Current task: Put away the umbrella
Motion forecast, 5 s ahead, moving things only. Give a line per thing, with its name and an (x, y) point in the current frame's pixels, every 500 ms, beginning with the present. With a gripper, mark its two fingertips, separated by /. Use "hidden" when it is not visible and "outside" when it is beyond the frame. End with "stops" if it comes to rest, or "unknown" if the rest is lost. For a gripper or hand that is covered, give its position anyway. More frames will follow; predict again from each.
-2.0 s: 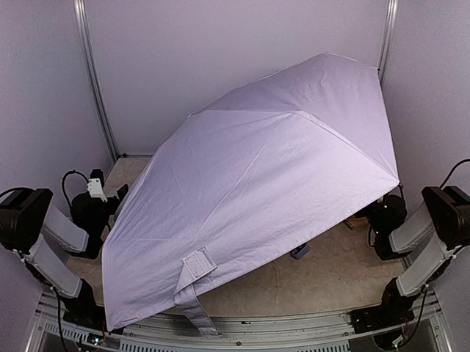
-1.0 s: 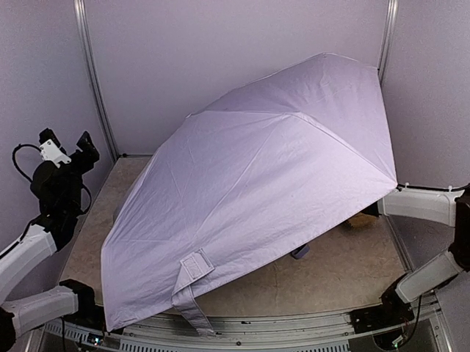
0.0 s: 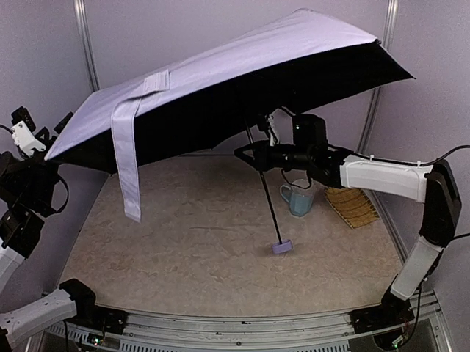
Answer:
lilac folding umbrella: (232, 110) (272, 66) (255, 75) (239, 85) (237, 91) (235, 79) (235, 77) (225, 82) (222, 90) (215, 94) (217, 95)
robot's left gripper: (49, 128)/(74, 114) (96, 138)/(111, 135) (230, 205)/(244, 228) (234, 208)/(237, 210) (232, 219)/(233, 219) (230, 228)/(230, 229) (241, 226)/(241, 227) (242, 228)/(242, 228) (237, 221)/(240, 233) (231, 218)/(231, 218) (233, 224)/(233, 224)
robot's right gripper: (237, 151)/(238, 151) (256, 110)/(258, 110) (224, 127)/(225, 128) (223, 132)/(226, 132) (205, 141)/(232, 133) (218, 142)/(229, 124) (220, 128)/(228, 115) (230, 113)/(230, 112) (228, 123)/(229, 123) (221, 134)/(222, 134) (225, 108)/(230, 108)

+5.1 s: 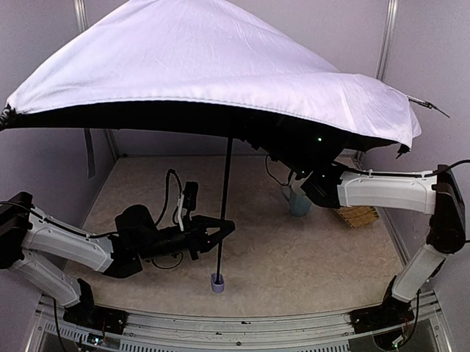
lilac folding umbrella: (217, 95) (216, 94) (216, 96) (215, 101) (216, 104) (232, 119) (237, 152) (233, 172) (227, 175) (231, 162) (233, 162)
robot's left gripper: (233, 224)/(233, 225) (233, 224)/(233, 225) (233, 224)/(233, 225) (232, 221)/(233, 222) (231, 208)/(232, 208) (227, 212)/(228, 212) (225, 209)/(234, 216) (225, 204)/(236, 213) (234, 212)/(235, 213) stops
robot's right gripper: (226, 105)/(231, 106) (233, 83)/(237, 88) (234, 84)/(236, 87) (231, 88)/(233, 91) (224, 105)/(240, 105) (228, 112)/(237, 111) (226, 109)/(228, 109) (216, 111)/(218, 111) (218, 107)/(223, 106) (224, 89)/(234, 89) (222, 96)/(234, 97)

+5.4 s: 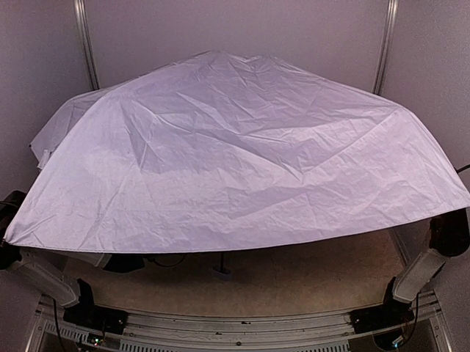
lilac folding umbrella: (235, 163) (218, 187) (217, 155) (216, 194) (252, 155) (296, 146) (289, 179) (242, 200) (228, 209) (170, 186) (191, 216)
robot's left gripper: (233, 217)/(234, 218) (214, 205)/(215, 206) (212, 206)/(213, 207) (204, 180)/(205, 181) (213, 209)/(220, 224) (144, 185)/(153, 199) (137, 140)/(147, 149) (185, 161)/(199, 186) (192, 179)/(194, 183) (150, 157)/(152, 158) (182, 190)/(183, 193)
robot's right gripper: (224, 100)/(228, 100) (205, 107)/(208, 106) (199, 119)/(203, 118) (185, 172)/(188, 169) (229, 143)/(232, 142) (306, 83)/(309, 81) (267, 134)/(268, 129) (200, 201)/(200, 196) (192, 231)/(192, 208) (262, 216)/(277, 190) (271, 185)/(284, 148)

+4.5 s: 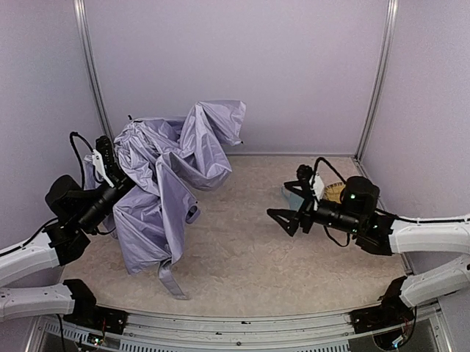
lilac folding umbrella: (164, 183) (194, 220) (203, 230) (212, 241) (213, 243) (205, 235) (195, 225) (202, 253) (198, 241) (181, 220) (183, 261)
robot's left gripper: (149, 156)/(151, 158) (186, 194)/(187, 198) (226, 220)/(226, 224) (226, 214)/(229, 228) (224, 218)/(228, 226) (225, 209)/(226, 211) (217, 163)/(218, 165) (224, 231)/(224, 231) (224, 232)/(225, 233) (203, 179)/(204, 180) (207, 246)/(207, 247)
robot's right gripper: (268, 211)/(285, 185) (262, 191)/(273, 153) (205, 238)/(201, 206) (213, 233)/(213, 210) (213, 229)/(215, 214) (207, 216)/(210, 197) (193, 170)/(196, 150) (209, 231)/(213, 219) (210, 233)/(214, 220) (182, 182)/(184, 163) (198, 246)/(200, 236)

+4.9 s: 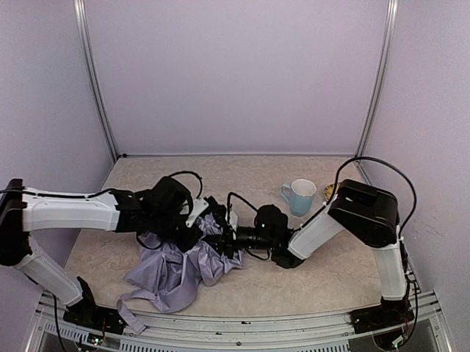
lilac folding umbrella: (182, 260) (189, 263) (206, 233) (236, 216) (263, 156) (259, 171) (244, 211) (213, 243) (208, 245) stops
robot's left gripper: (206, 240)/(206, 241) (208, 241)/(213, 245) (197, 196)/(211, 217) (182, 170)/(193, 191) (197, 225)/(200, 253) (206, 231)/(211, 260) (175, 192)/(188, 225) (167, 191)/(185, 211) (174, 202)/(191, 218) (181, 211)/(197, 221) (191, 214)/(204, 226)
robot's right gripper: (195, 240)/(198, 229) (202, 244)/(204, 235) (207, 220)/(208, 209) (242, 210)/(244, 201) (289, 138)/(292, 127) (278, 153)/(280, 142) (235, 186)/(235, 177) (196, 229)/(198, 197) (221, 205)/(229, 177) (210, 226)/(217, 212) (188, 219)/(195, 205)

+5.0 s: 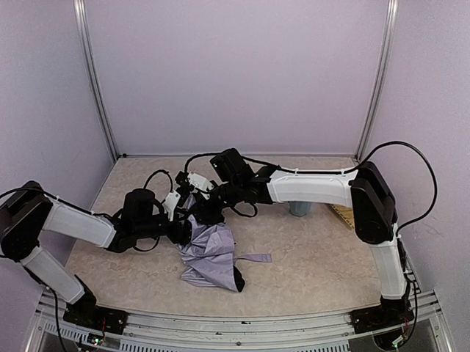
lilac folding umbrella: (209, 243) (208, 241) (207, 241) (207, 259) (215, 272) (220, 275) (220, 273) (231, 194) (250, 130) (250, 113) (256, 115)
robot's left gripper: (191, 215)/(204, 226) (170, 184)/(188, 188) (158, 219)/(175, 219) (183, 231)/(196, 232) (207, 238)/(219, 243) (202, 234)/(215, 240) (194, 228)/(208, 234) (156, 188)/(173, 193) (191, 215)/(200, 239) (222, 227)/(235, 260) (218, 222)/(218, 222)
robot's right gripper: (185, 219)/(192, 205) (233, 196)/(243, 183) (222, 229)/(229, 219) (203, 250)/(211, 240) (228, 279)/(241, 264) (234, 283)/(243, 271) (236, 273)/(241, 267) (245, 194)/(249, 188) (268, 118)/(270, 109) (267, 102)/(271, 94) (271, 103)/(275, 95)

